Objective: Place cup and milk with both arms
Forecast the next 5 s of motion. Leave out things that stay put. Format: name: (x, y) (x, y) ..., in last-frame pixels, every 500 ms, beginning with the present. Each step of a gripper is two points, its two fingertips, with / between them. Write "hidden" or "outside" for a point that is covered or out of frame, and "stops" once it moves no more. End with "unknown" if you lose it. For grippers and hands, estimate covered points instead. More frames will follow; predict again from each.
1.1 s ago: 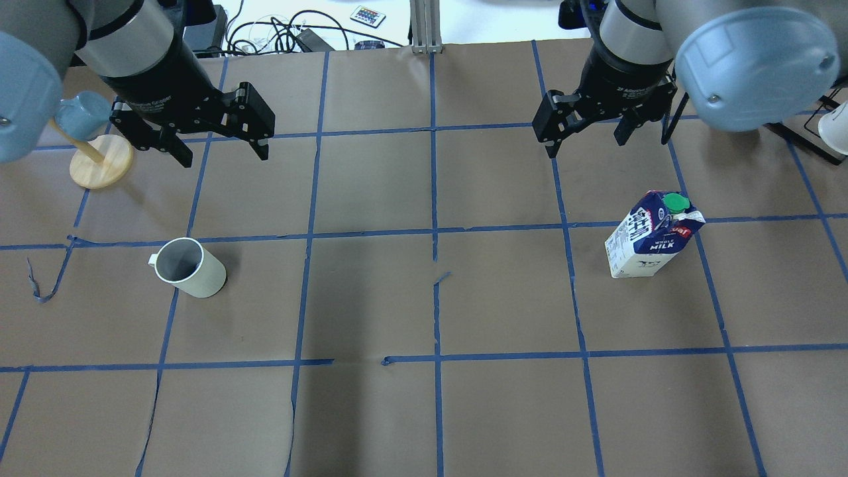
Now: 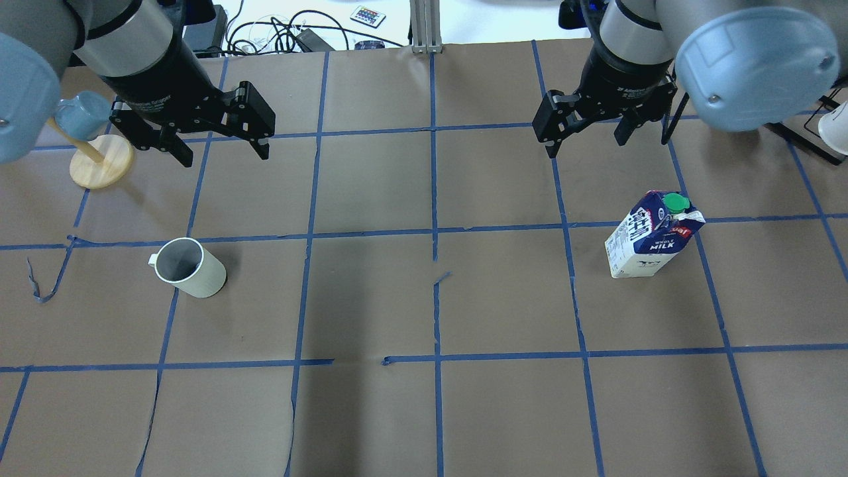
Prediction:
white mug: (189, 268) (189, 268) (189, 268) (189, 268) (189, 268) (189, 268) (189, 268) (189, 268) (191, 268) (254, 248) (316, 227)
blue and white milk carton: (651, 236) (651, 236) (651, 236) (651, 236) (651, 236) (651, 236) (651, 236) (651, 236) (653, 236) (653, 226) (653, 216)
robot's left gripper: (193, 160)/(263, 152) (193, 159)/(263, 151) (193, 161)/(263, 153) (193, 163)/(263, 155) (192, 172)/(261, 164) (200, 216)/(257, 213) (180, 251)/(227, 252) (186, 265)/(223, 267) (205, 266)/(208, 266) (210, 234)/(212, 235) (284, 206)/(287, 206)
robot's right gripper: (552, 151)/(615, 141) (552, 151)/(615, 141) (552, 151)/(615, 141) (551, 151)/(614, 141) (552, 151)/(615, 141) (557, 152)/(621, 142) (609, 161)/(670, 154) (654, 193)/(707, 184) (655, 221)/(704, 214) (665, 221)/(690, 218) (671, 203)/(687, 201)

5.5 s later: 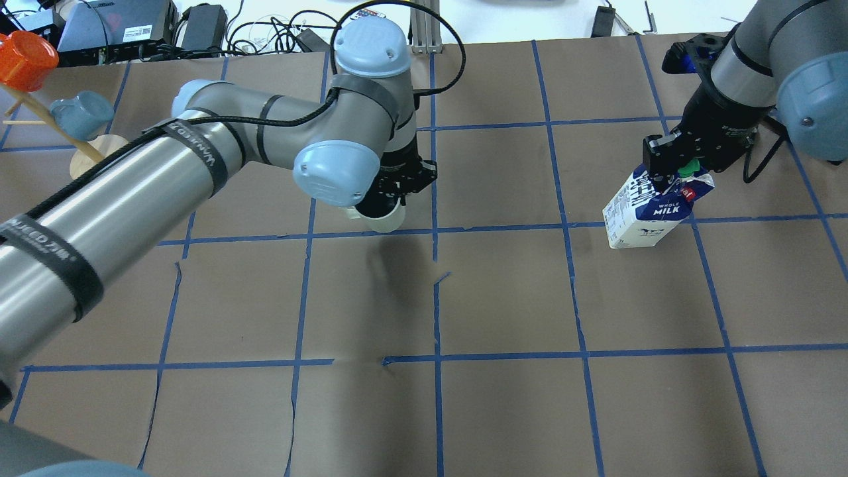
white mug: (379, 207) (407, 209) (433, 212) stops
blue and white milk carton: (653, 207) (642, 207) (628, 206) (572, 174) (506, 186) (494, 187) (488, 193) stops
robot's left gripper: (394, 199)/(397, 199) (447, 207)/(449, 206) (412, 174)/(443, 170) (317, 144)/(373, 143) (252, 179)/(313, 182) (230, 191)/(296, 192) (227, 189)/(293, 190) (224, 187)/(290, 188) (208, 178)/(276, 181) stops
robot's right gripper: (654, 187)/(671, 186) (635, 188)/(653, 188) (621, 177)/(638, 176) (564, 152)/(582, 151) (503, 165)/(519, 164) (490, 165)/(506, 167) (484, 174)/(499, 175) (479, 179)/(504, 179) (467, 148)/(521, 150) (517, 106)/(582, 100) (538, 101)/(602, 88)

